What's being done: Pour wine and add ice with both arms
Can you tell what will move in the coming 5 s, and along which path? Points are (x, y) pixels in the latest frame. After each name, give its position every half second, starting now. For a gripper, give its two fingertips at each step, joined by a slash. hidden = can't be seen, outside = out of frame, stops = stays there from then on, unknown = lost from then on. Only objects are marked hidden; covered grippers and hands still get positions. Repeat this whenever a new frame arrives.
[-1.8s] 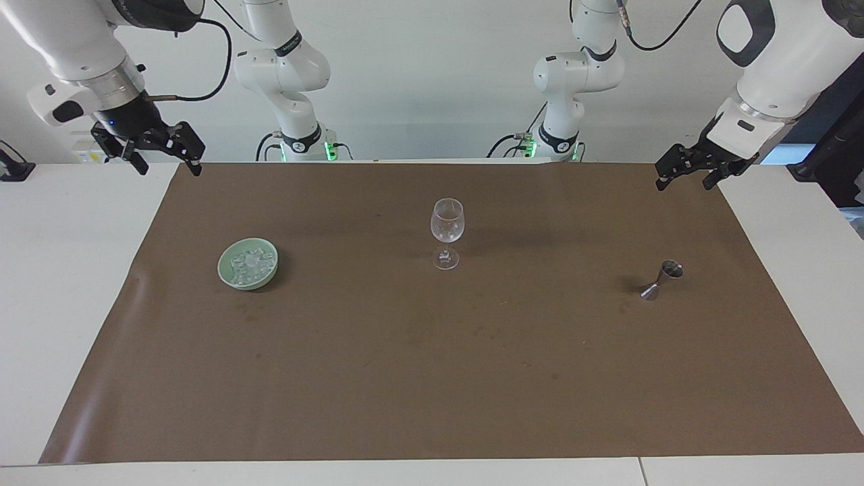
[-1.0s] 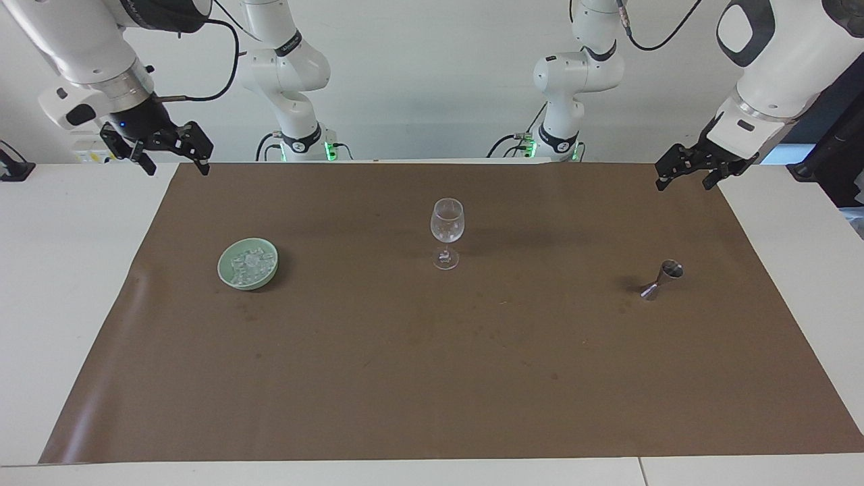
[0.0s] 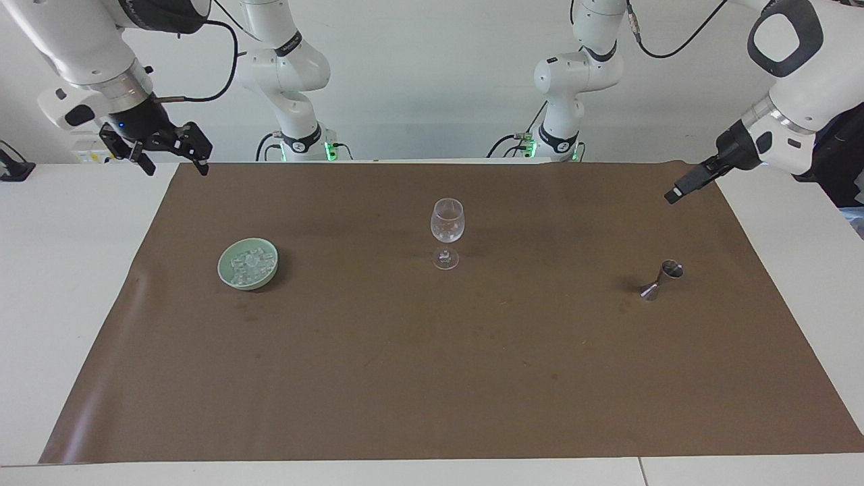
metal jigger: (661, 279) (661, 279) (661, 279) (661, 279) (661, 279) (662, 279) (663, 280) (663, 278) (656, 256) (592, 219) (524, 202)
robot's left gripper: (672, 199)/(696, 186) (711, 253)/(705, 221) (721, 294)/(705, 259) (702, 304)/(682, 270) (685, 298)/(663, 267) (678, 300)/(652, 270) (668, 298)/(650, 278) (662, 293)/(656, 286) (654, 267)/(648, 260) (587, 226)/(585, 218) (515, 212)/(514, 204)

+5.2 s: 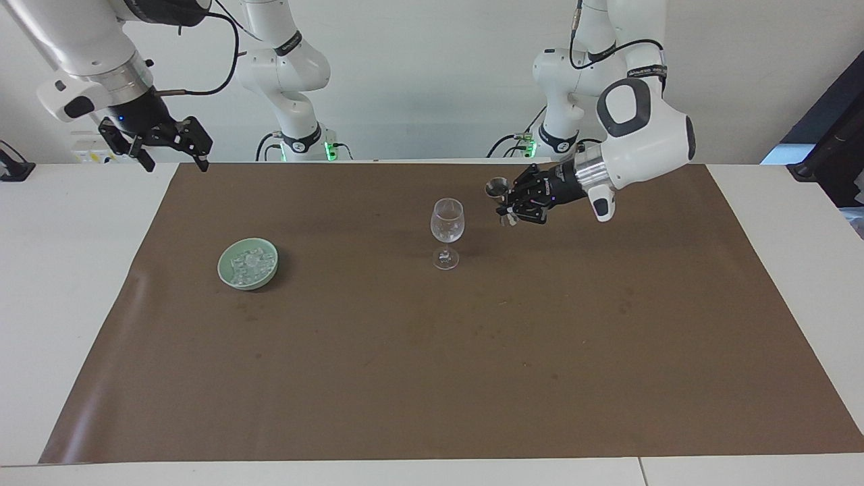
metal jigger: (504, 201) (484, 204) (482, 211) (483, 213) (479, 211) (476, 211) (476, 211) (500, 217) (551, 230) (610, 247) (642, 267)
robot's left gripper: (500, 213)/(500, 205) (483, 216)/(483, 208) (481, 222)/(482, 214) (484, 224)/(485, 217) (481, 222)/(484, 216) (475, 218)/(478, 212) (479, 219)/(482, 214) (496, 226)/(497, 219) (551, 241)/(550, 234) (615, 260)/(611, 253) (638, 278)/(633, 271)
robot's right gripper: (153, 168)/(203, 168) (175, 204)/(222, 202) (211, 245)/(252, 243) (235, 258)/(272, 255) (230, 267)/(261, 262) (238, 268)/(262, 264) (239, 267)/(263, 263) stops

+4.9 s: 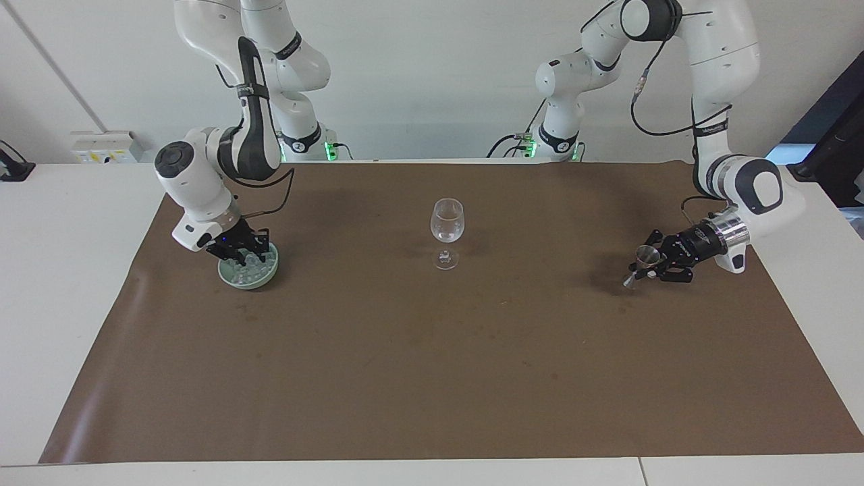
clear ice cube: (251, 261) (251, 261) (251, 261) (251, 261) (248, 259) (264, 246) (351, 217) (453, 184) (447, 199) (448, 204) (449, 208)
robot's left gripper: (637, 277)/(632, 270) (642, 286)/(636, 279) (637, 285)/(632, 278) (641, 289)/(629, 273) (671, 290)/(647, 261) (695, 278)/(681, 249) (672, 258)/(680, 233) (655, 226)/(686, 216) (657, 199)/(697, 196) (647, 176)/(691, 174) (650, 176)/(695, 175)
robot's right gripper: (244, 264)/(263, 261) (246, 264)/(262, 261) (246, 264)/(261, 261) (249, 263)/(259, 262) (248, 265)/(257, 263) (243, 253)/(254, 251) (351, 221)/(362, 220) (451, 189)/(461, 188) (443, 204)/(453, 203) stops

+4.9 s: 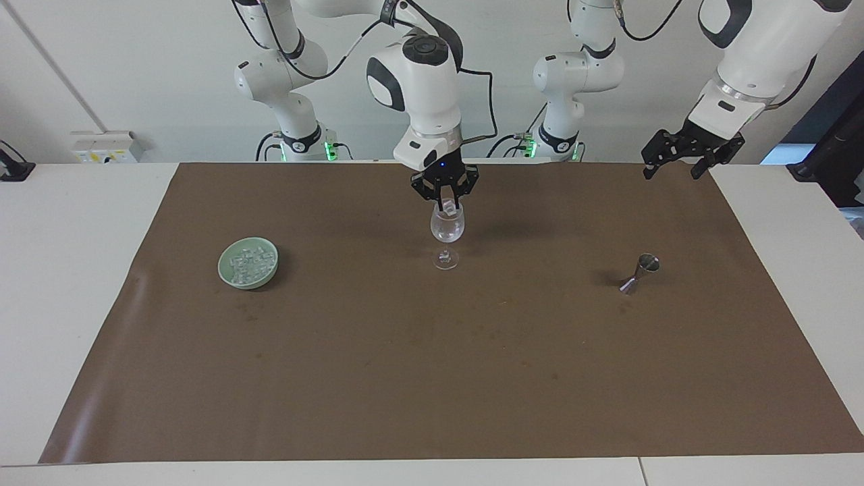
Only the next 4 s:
clear ice cube: (450, 207) (449, 224) (448, 234) stops
robot's right gripper: (443, 210)/(456, 208) (436, 207)/(454, 205) (364, 221)/(404, 220) (247, 202)/(295, 208) (182, 198)/(231, 200) (182, 192)/(231, 192) (168, 188)/(217, 190) (167, 182)/(216, 184) unknown

